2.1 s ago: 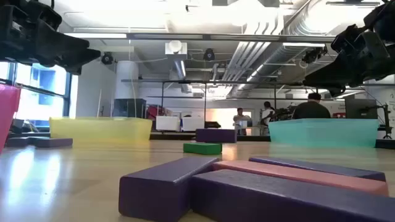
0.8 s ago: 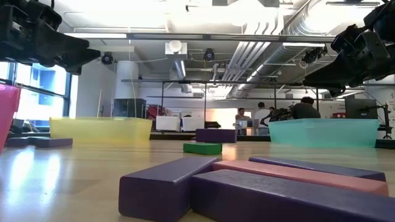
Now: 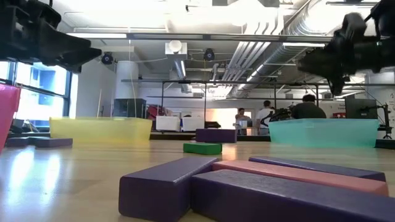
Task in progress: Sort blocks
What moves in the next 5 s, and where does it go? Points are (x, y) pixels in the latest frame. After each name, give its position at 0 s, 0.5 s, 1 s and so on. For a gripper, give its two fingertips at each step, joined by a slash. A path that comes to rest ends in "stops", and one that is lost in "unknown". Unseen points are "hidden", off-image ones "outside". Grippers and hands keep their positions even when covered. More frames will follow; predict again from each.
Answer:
green block: hidden hidden hidden hidden hidden hidden hidden hidden (360, 111) (308, 81) (305, 94)
robot's left gripper: (101, 53)/(92, 46) (99, 21)/(89, 9) stops
robot's right gripper: (299, 59)/(298, 65) (305, 31)/(301, 36) (303, 13)/(298, 19) (320, 46)/(317, 51) outside outside outside outside (323, 102)/(325, 102) (291, 76)/(294, 75) (293, 103)/(296, 103)

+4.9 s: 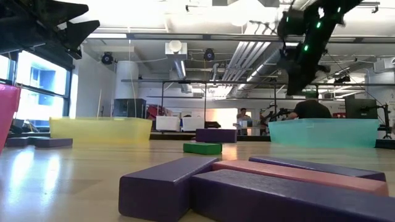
robot's right gripper: (292, 96)/(295, 96) (297, 128)/(300, 128) (293, 141)/(297, 141) (290, 141)/(296, 141) (290, 132)/(301, 131) (312, 111)/(322, 109) (334, 97)/(341, 96) (376, 85)/(381, 90) outside outside outside

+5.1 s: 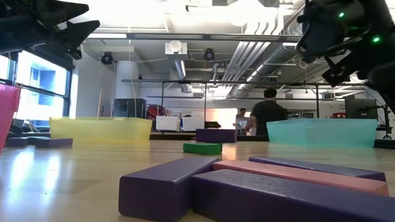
salmon-red block: hidden hidden hidden hidden hidden hidden hidden (367, 100) (280, 89) (237, 9) (235, 3)
robot's left gripper: (100, 23)/(90, 10) (100, 17)/(90, 5) (108, 24)/(100, 14) (108, 25)/(101, 15) (108, 25)/(101, 15) (108, 26)/(101, 16) (108, 27)/(101, 17) (108, 22)/(101, 12) (143, 17)/(138, 8) (197, 23)/(195, 10) (230, 20)/outside
robot's right gripper: outside outside outside outside outside outside outside (327, 80)/(328, 83) (265, 66)/(267, 69) outside outside

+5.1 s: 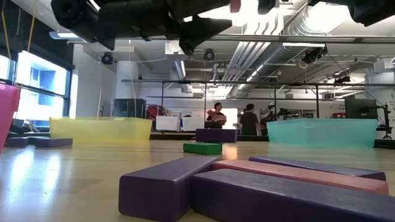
salmon-red block: (235, 2) (233, 8) (226, 4) (223, 8) (222, 12) (140, 8) hidden hidden hidden hidden hidden
robot's left gripper: (232, 19)/outside (230, 32)/(227, 12) (231, 14)/outside (231, 3)/outside (228, 11)/(228, 6) (163, 13)/(160, 13) outside outside outside outside outside

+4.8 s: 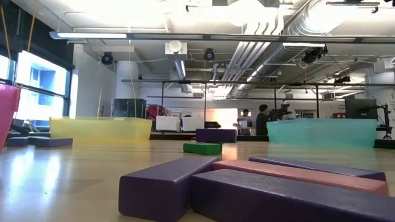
purple block: (53, 142) (53, 142) (53, 142) (53, 142) (53, 142) (53, 142) (65, 142) (82, 135) (110, 115) (138, 96) (130, 101)
robot's left gripper: outside (117, 9)/outside (180, 21)/(188, 4) (121, 83)/(135, 79) (60, 122)/(78, 125) (49, 132)/(65, 140) (51, 145)/(63, 150) (67, 144)/(70, 146) (133, 98)/(137, 98) (159, 77)/(162, 78) (120, 105)/(123, 106)
robot's right gripper: outside outside outside/(280, 22) stops

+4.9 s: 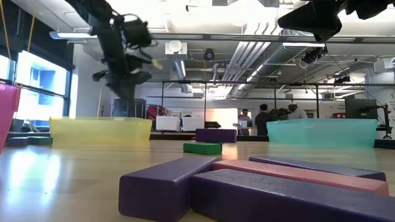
robot's left gripper: (126, 103)/(129, 104) (107, 127)/(110, 127) (107, 133)/(112, 135) (109, 118)/(120, 120) (135, 80)/(144, 77) (158, 42)/(159, 30) (151, 36)/(153, 24) stops
robot's right gripper: outside/(280, 23) (289, 4)/(275, 27) (289, 3)/(275, 27) (289, 3)/(275, 27) (289, 3)/(275, 27) (263, 22)/(257, 40) (224, 75)/(222, 77) (213, 118)/(210, 119) (215, 132)/(213, 132) (220, 144)/(218, 143) (226, 146)/(225, 146)

